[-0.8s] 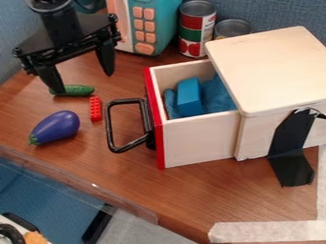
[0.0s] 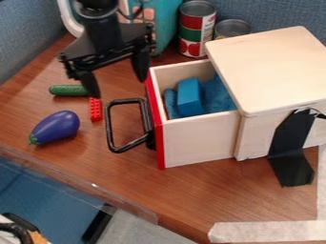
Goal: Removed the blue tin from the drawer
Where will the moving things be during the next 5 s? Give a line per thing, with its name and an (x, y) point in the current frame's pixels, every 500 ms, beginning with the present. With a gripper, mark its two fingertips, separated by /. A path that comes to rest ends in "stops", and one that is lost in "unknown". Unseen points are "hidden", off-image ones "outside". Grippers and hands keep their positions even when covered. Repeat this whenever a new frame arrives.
blue block: (190, 98) (190, 98) (190, 98) (190, 98) (190, 98) (190, 98) (191, 98) (193, 98) (192, 86) (176, 62) (145, 40)
black robot gripper: (96, 97)/(143, 81) (115, 98)/(159, 82) (134, 98)/(176, 83) (151, 99)/(191, 83) (164, 100)/(197, 83) (170, 104)/(203, 86) (176, 107)/(205, 90) (180, 107)/(203, 94) (178, 94)/(201, 80) (161, 71)/(184, 56) (130, 49)/(151, 33)

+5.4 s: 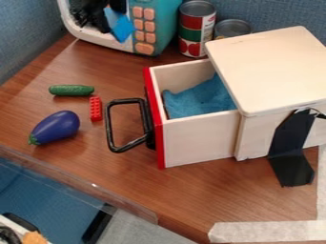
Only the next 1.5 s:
blue block: (119, 24) (120, 43) (129, 65) (127, 76)
black robot gripper: (105, 33)/(124, 16) (111, 50)/(125, 35) (123, 71)/(136, 57) (120, 77)/(138, 66)

